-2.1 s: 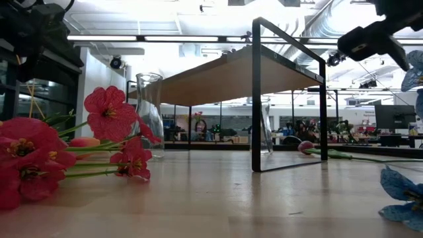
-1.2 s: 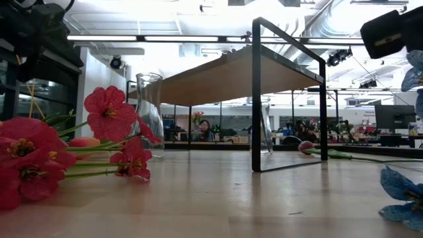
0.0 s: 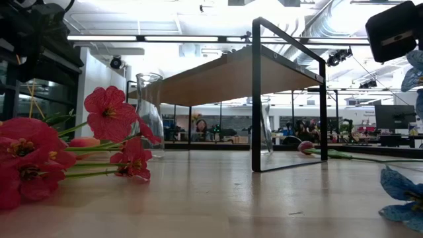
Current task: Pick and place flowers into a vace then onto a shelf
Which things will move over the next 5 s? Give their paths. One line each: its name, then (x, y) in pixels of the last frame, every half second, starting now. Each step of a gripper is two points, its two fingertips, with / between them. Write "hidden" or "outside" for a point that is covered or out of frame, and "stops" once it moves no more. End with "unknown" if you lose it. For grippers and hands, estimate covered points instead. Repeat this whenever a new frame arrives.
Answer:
blue flower bunch: (415, 155) (415, 155) (415, 155) (415, 155) (415, 155) (415, 155) (415, 155) (415, 155) (412, 160) (405, 165) (402, 161)

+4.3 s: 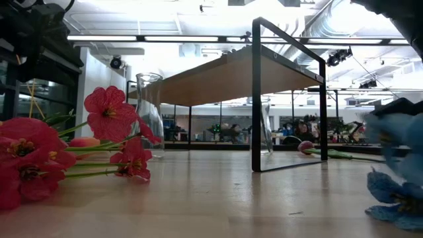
blue flower bunch: (406, 167) (403, 162) (400, 158) (390, 131) (368, 70) (340, 7) hidden hidden hidden hidden hidden
robot's right gripper: outside outside outside outside outside (396, 21)/(396, 21) outside outside outside outside outside

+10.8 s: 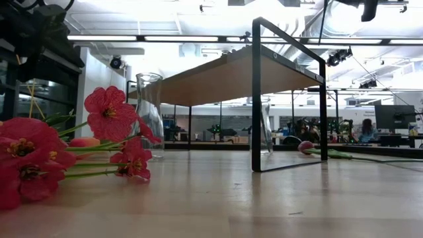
blue flower bunch: (326, 2) (319, 2) (310, 3) (298, 5) (291, 21) (287, 35) (283, 41) (278, 48) (277, 51) (275, 55) (273, 57)
robot's right gripper: outside (318, 6)/(318, 6) (305, 14)/(305, 14) (288, 32)/(288, 32) (280, 49)/(280, 49) (277, 58)/(277, 58) (262, 65)/(262, 65) (262, 67)/(262, 67) (263, 72)/(263, 72) (262, 76)/(263, 77) (258, 74)/(262, 79)

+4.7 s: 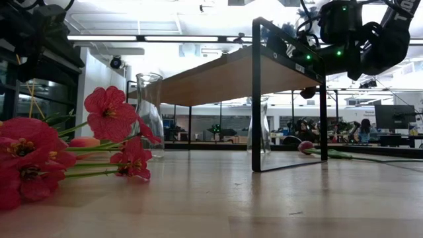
blue flower bunch: (274, 56) (271, 58) (274, 63) (277, 64) (279, 64) stops
robot's right gripper: (261, 76)/(263, 78) (255, 76)/(259, 81) (263, 74)/(268, 79) (269, 65)/(275, 72) (282, 62)/(287, 71) (290, 59)/(293, 68) (297, 68)/(299, 78) (302, 62)/(303, 75) (312, 43)/(311, 59) (334, 16)/(329, 38) (363, 57)/(366, 78)

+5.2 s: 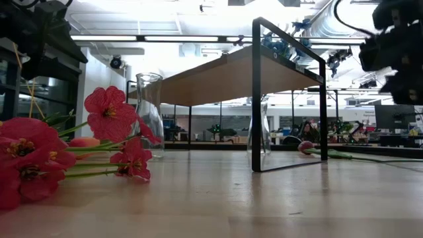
robot's right gripper: (374, 73)/(381, 92) (365, 104)/(375, 116) (373, 123)/(384, 132) (362, 137)/(372, 142) (361, 144)/(371, 149) (354, 151)/(365, 154) (355, 161)/(368, 162) (356, 162)/(369, 163) (359, 163)/(371, 164) (370, 165)/(371, 165) (383, 167)/(383, 168)

